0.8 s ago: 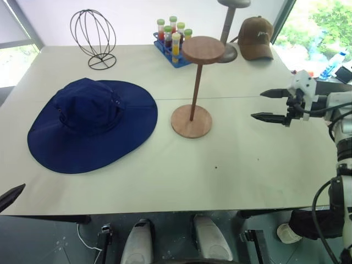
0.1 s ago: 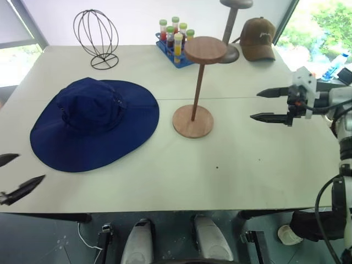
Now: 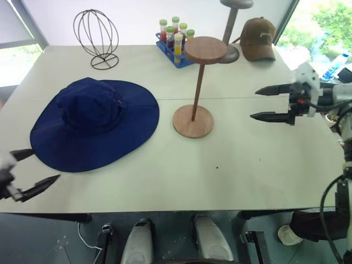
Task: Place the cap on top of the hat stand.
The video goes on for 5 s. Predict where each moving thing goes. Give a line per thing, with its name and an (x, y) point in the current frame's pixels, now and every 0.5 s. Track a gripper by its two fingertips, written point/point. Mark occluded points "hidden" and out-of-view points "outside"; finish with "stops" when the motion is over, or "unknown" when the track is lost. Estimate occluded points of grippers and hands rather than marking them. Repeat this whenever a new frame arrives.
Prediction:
navy blue wide-brimmed hat: (93, 124) (93, 124) (99, 119) (100, 113) (92, 95) (105, 63) (160, 19) (215, 38) (218, 70) (198, 95) (196, 103)
left gripper: (35, 151)/(61, 175) (92, 148)/(102, 176) (102, 133)/(108, 154) (103, 119)/(106, 127) (95, 93)/(97, 96) (98, 52)/(100, 55) (126, 4)/(127, 6) (166, 0)/(167, 2) (170, 29)/(171, 32) (159, 93)/(159, 96) (158, 117)/(158, 119)
right gripper: (255, 93)/(250, 116) (256, 112)/(252, 138) (263, 115)/(257, 141) (263, 114)/(256, 142) (264, 108)/(257, 135) (274, 100)/(264, 126) (290, 88)/(277, 115) (308, 82)/(293, 110) (327, 84)/(312, 112) (332, 87)/(318, 114) (327, 86)/(313, 113)

